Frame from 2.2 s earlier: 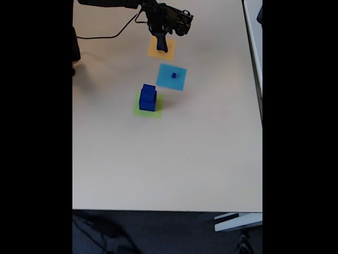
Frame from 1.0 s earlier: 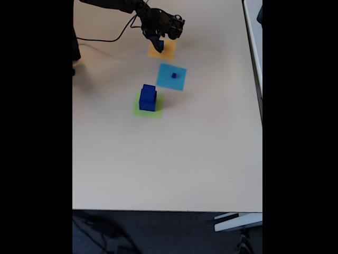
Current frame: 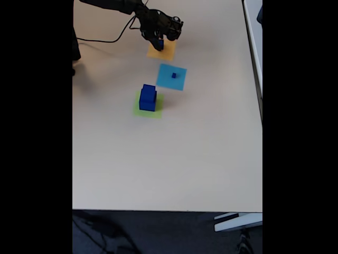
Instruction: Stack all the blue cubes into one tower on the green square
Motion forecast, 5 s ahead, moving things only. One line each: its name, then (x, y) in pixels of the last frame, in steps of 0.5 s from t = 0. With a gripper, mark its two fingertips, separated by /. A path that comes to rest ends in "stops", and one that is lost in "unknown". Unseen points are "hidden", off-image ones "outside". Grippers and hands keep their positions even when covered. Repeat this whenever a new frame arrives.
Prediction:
small blue cube: (161, 44) (161, 42) (166, 45) (166, 47) (158, 56) (152, 67) (149, 74) (148, 80) (148, 83) stops
gripper: (164, 40)/(162, 49) (164, 40)/(163, 44) (170, 44)/(169, 48) (172, 45)/(171, 49) (160, 55)/(159, 59) (154, 66)/(154, 70) (151, 73)/(150, 77) (149, 79)/(148, 84) (149, 84)/(147, 88) (151, 83)/(150, 88) (152, 84)/(150, 88)

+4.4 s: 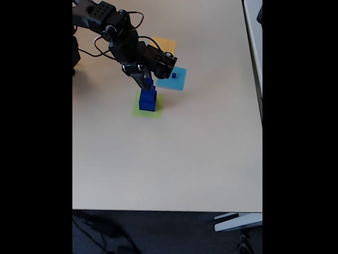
gripper: (151, 83)/(150, 88) (152, 84)/(150, 88) (153, 84)/(152, 88) (153, 84)/(151, 89) (152, 85)/(151, 89) (152, 85)/(150, 89) (152, 85)/(149, 93) (152, 85)/(147, 99) (158, 77)/(154, 91) (170, 47)/(168, 60) (181, 45)/(180, 58)

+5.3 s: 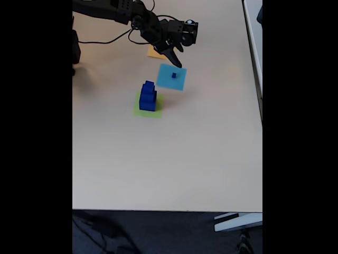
gripper: (185, 53)/(183, 66) (183, 60)/(182, 73) (176, 64)/(174, 76) (175, 68)/(173, 81) (174, 71)/(172, 82) (176, 72)/(174, 82) (176, 72)/(175, 80) (177, 72)/(176, 78) (176, 72)/(176, 74) stops

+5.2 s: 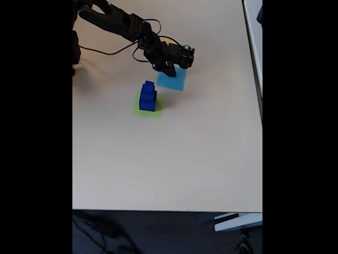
tiny blue cube: (174, 74) (182, 70) (186, 62) (180, 62) (171, 59) (161, 66) (154, 73) (152, 75) (149, 79) stops
gripper: (176, 72)/(176, 74) (183, 68)/(183, 70) (188, 61)/(188, 62) (182, 61)/(182, 63) (171, 58)/(171, 60) (160, 66)/(160, 68) (156, 72)/(156, 73) (152, 76)/(152, 77) (151, 78)/(151, 79) stops

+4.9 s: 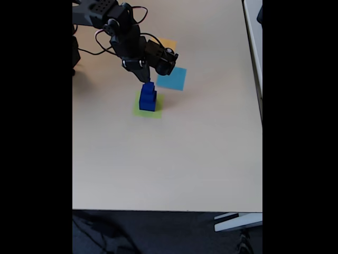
gripper: (150, 79)/(149, 80) (152, 80)/(151, 82) (153, 80)/(152, 82) (152, 81)/(152, 82) (152, 81)/(151, 83) (152, 81)/(151, 83) (152, 82)/(150, 86) (156, 80)/(153, 90) (169, 49)/(169, 49) (142, 29)/(142, 29) (131, 35)/(131, 35)

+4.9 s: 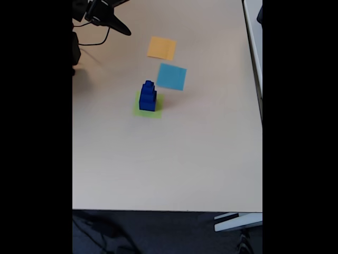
gripper: (132, 35)/(132, 35) (127, 41)/(127, 41) (123, 52)/(123, 52) (122, 59)/(122, 59) (121, 59)/(121, 59) (121, 59)/(121, 59) (121, 59)/(121, 59) (121, 60)/(121, 60) (126, 63)/(126, 63) (116, 74)/(116, 74) (111, 73)/(111, 73)

